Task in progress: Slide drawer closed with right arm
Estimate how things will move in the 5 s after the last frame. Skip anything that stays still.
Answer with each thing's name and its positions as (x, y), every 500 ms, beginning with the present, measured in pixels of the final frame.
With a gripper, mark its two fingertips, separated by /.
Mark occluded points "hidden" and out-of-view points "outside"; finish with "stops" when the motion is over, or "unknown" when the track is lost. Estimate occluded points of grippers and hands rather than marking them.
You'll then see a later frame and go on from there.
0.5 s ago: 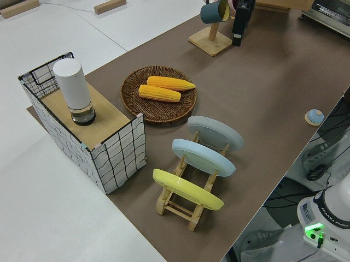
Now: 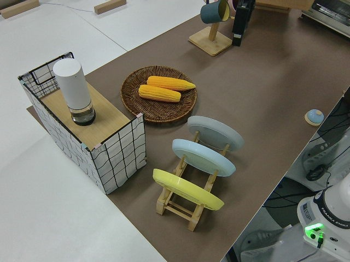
right gripper: outside outside outside outside outside outside outside (296, 8)/(298, 8) (287, 12)/(289, 13) (281, 8)/(284, 9) (278, 6)/(280, 7)

